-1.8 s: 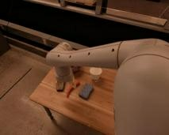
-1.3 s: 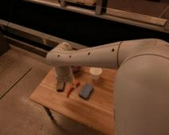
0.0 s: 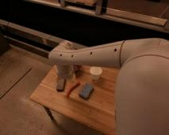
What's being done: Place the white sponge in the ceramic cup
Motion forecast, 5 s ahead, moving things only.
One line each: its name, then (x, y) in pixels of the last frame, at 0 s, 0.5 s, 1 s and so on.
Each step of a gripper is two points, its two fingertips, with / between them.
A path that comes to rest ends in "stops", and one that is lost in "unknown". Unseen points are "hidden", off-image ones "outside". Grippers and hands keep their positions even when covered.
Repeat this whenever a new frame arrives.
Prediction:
robot's right gripper: (59, 82)/(75, 84) (61, 81)/(76, 85) (63, 81)/(78, 85) (67, 79)/(81, 83) (84, 77)/(98, 84) (84, 79)/(97, 86) (83, 82)/(97, 89) (84, 82)/(97, 89) (84, 82)/(97, 88) (83, 83)/(96, 89) (84, 85)/(94, 89)

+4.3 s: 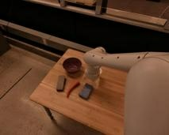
blue sponge: (86, 91) (86, 91) (85, 90) (83, 86) (81, 79) (83, 75) (86, 72) (90, 67) (99, 62) (104, 60) (102, 61)
robot's right gripper: (84, 82)/(96, 88) (83, 84)/(96, 90) (86, 86)/(91, 88) (86, 81)/(87, 81) (83, 73)/(84, 73) (89, 68)/(90, 68) (89, 67)/(90, 67) (96, 59)/(98, 60) (107, 56)/(108, 57) (109, 55)/(110, 56) (105, 58)/(106, 58)

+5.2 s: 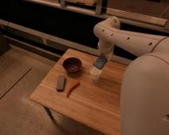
blue sponge: (101, 61) (99, 62) (97, 64) (97, 65) stops
robot's right gripper: (104, 58)/(105, 58) (102, 59)/(103, 59) (100, 60)/(101, 60) (101, 61)/(102, 61) (101, 62)/(102, 62) (101, 62)/(102, 63) (101, 62)/(102, 63) (101, 63)/(102, 63) (101, 63)/(102, 63) (99, 62)/(104, 64) (94, 59)/(109, 65)

